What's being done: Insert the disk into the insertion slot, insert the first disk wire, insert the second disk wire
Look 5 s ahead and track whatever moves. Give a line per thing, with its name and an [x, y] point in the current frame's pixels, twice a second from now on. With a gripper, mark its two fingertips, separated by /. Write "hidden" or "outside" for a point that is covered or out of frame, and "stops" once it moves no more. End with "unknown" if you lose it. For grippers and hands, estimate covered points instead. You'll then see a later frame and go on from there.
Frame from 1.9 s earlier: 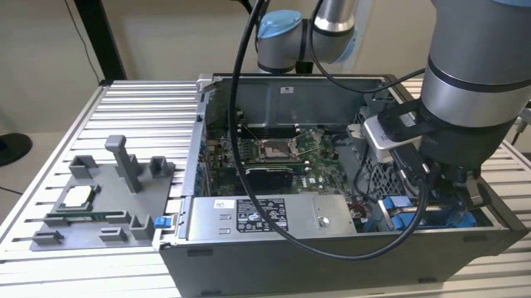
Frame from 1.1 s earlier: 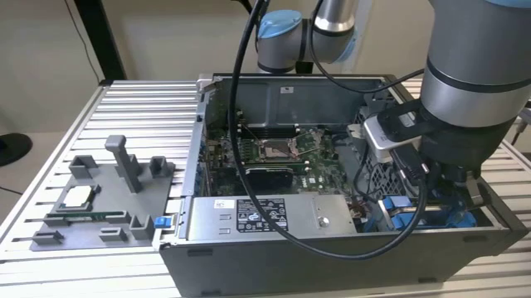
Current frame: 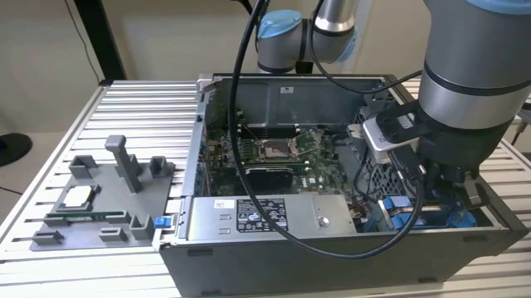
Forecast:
gripper: [432, 192]/[432, 192] [431, 192]/[431, 192] [429, 192]/[429, 192] [429, 192]/[429, 192] [429, 193]/[429, 193] [428, 196]/[428, 196] [427, 196]/[427, 196] [427, 196]/[427, 196] [413, 168]/[445, 220] [419, 159]/[453, 211] [425, 148]/[462, 202]

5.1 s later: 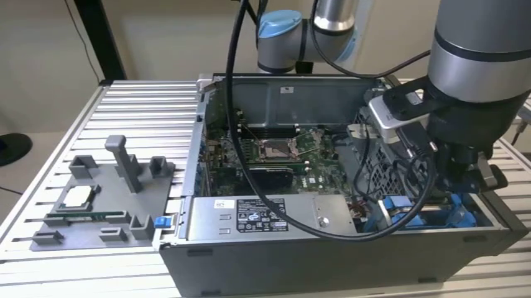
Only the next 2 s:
gripper: [425, 148]/[462, 202] [440, 178]/[440, 178] [437, 179]/[437, 179] [428, 181]/[428, 181] [426, 182]/[426, 182]

